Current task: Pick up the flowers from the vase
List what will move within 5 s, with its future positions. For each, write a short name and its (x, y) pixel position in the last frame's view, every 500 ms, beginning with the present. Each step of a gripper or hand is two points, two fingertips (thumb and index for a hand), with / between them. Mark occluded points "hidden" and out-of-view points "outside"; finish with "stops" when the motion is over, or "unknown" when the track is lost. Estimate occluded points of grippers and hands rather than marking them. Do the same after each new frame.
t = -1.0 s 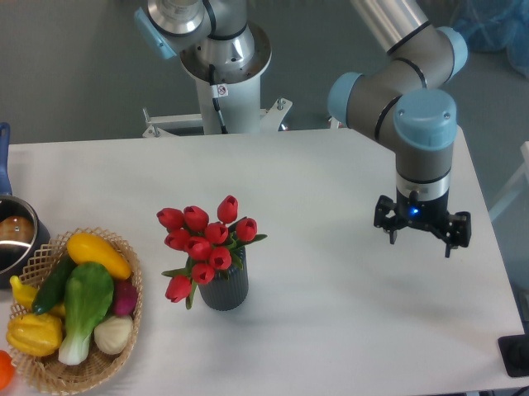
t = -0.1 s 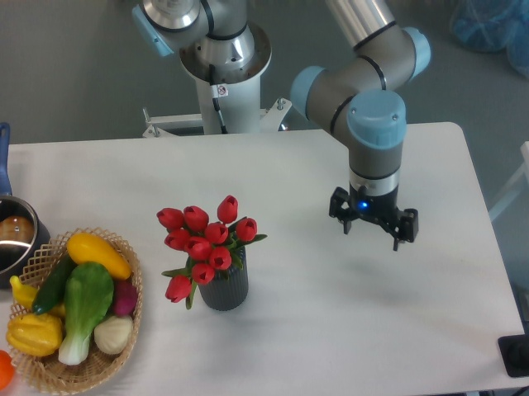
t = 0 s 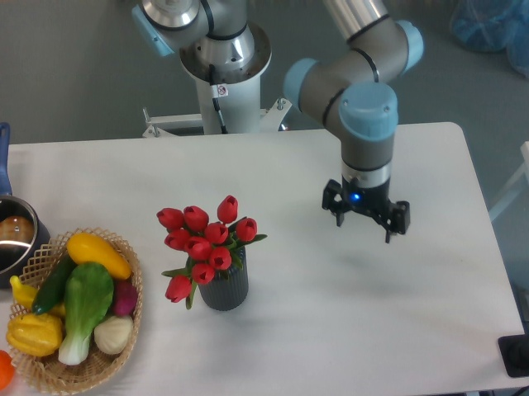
red tulip bouquet: (209, 250) (209, 250) (209, 250) (209, 250) (209, 250) (209, 250) (210, 251) (213, 253) (220, 246) (231, 238) (244, 226)
gripper: (385, 236)/(341, 221) (336, 206)/(295, 191) (298, 213)/(256, 193) (266, 237)/(226, 209) (264, 245)/(224, 215) (244, 259)/(206, 225) (231, 257)/(214, 241) (224, 249)/(224, 249) (226, 241)/(226, 241) (233, 234)/(233, 234) (241, 224)/(241, 224)

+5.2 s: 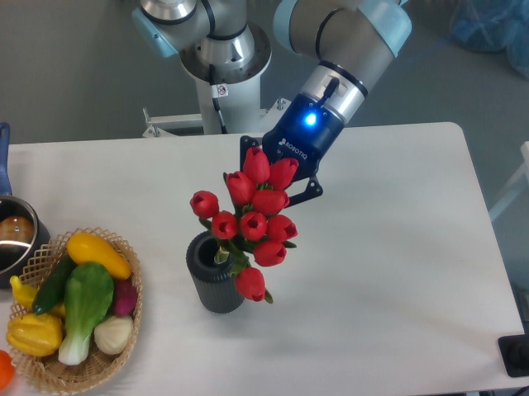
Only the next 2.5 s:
red tulip bouquet: (249, 220) (264, 207) (285, 189) (315, 174) (353, 187) (385, 226)
dark gray ribbed vase: (217, 271) (217, 271) (217, 271) (217, 271) (214, 273) (199, 279)
human hand with wristwatch: outside outside outside (151, 377)/(182, 369) (188, 312)/(243, 308) (180, 308)/(231, 297)
gripper: (245, 219)/(245, 219) (254, 209)/(254, 209) (264, 196)/(264, 196) (303, 179)/(303, 179) (356, 203)/(356, 203) (392, 225)/(392, 225)

